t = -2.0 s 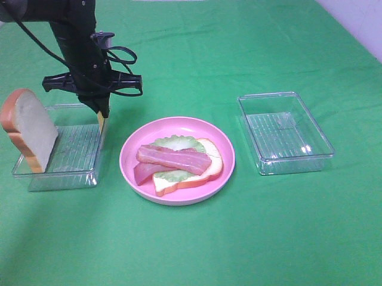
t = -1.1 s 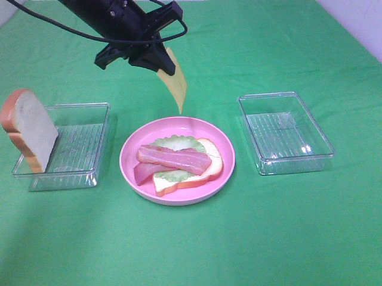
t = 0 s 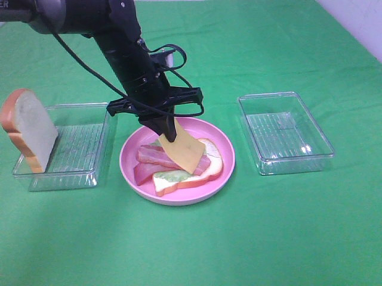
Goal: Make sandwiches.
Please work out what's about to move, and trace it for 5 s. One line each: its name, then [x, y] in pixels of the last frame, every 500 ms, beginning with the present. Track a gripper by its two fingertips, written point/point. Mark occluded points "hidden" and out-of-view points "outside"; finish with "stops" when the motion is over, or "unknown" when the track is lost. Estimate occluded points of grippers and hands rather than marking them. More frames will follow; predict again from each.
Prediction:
yellow cheese slice: [182, 147] [179, 152] [178, 154] stops
white bread slice: [29, 130] [29, 130] [29, 130] [29, 130] [29, 130] [29, 130] [30, 130] [66, 104] [164, 81] [183, 109] [185, 127]
black robot gripper: [173, 142]/[169, 141] [181, 116]/[151, 117] [147, 70]/[103, 65] [77, 54]/[27, 51] [28, 90]/[3, 91] [24, 113]/[0, 116] [26, 123]/[5, 125] [56, 96]/[41, 96] [147, 76]/[135, 78] [169, 103]/[156, 107] [171, 120]/[158, 123]

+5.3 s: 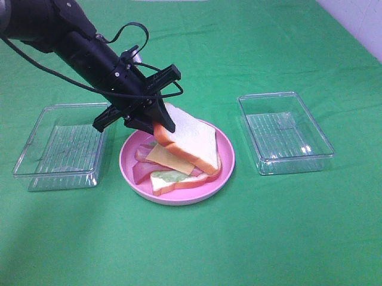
white bread slice: [187, 138] [184, 142] [181, 145] stops
black robot gripper: [173, 132]/[160, 135] [164, 121]/[139, 126] [154, 110]/[119, 117] [116, 85]/[72, 88] [44, 46]/[0, 37] outside outside outside outside outside outside

